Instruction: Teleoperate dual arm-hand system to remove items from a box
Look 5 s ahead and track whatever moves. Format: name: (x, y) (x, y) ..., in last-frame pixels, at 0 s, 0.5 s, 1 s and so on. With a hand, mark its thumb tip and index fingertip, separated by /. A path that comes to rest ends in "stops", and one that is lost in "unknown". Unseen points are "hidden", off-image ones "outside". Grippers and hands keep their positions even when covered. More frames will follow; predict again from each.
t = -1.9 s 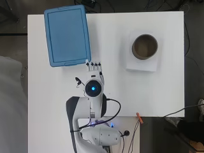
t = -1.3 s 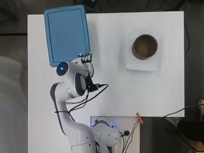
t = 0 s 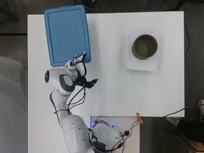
blue plastic lid: (68, 36) (68, 36) (68, 36) (67, 36) (67, 35) (67, 35) (67, 35) (66, 34) (65, 16) (63, 11) (63, 11)
five-fingered robot hand: (70, 65)/(75, 57) (64, 61)/(67, 53) (65, 60)/(70, 50) (64, 60)/(69, 53) (58, 55)/(62, 47) (61, 57)/(64, 48) (63, 58)/(66, 49) (61, 59)/(65, 52) (61, 52)/(63, 46) (62, 45)/(63, 26) (66, 48)/(73, 35)

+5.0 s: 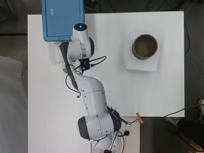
blue plastic lid: (63, 11) (64, 10) (77, 19) (80, 21) stops
red snack packet: hidden hidden hidden hidden (123, 60) (128, 49) (136, 41) (148, 49) (145, 44) hidden hidden
five-fingered robot hand: (66, 48)/(73, 35) (62, 42)/(68, 30) (61, 46)/(64, 36) (61, 48)/(63, 40) (110, 60)/(113, 52) (128, 53)/(131, 44) (135, 45)/(140, 35) (148, 53)/(152, 45) (146, 49)/(150, 40) (131, 45)/(143, 29) (123, 45)/(137, 25)

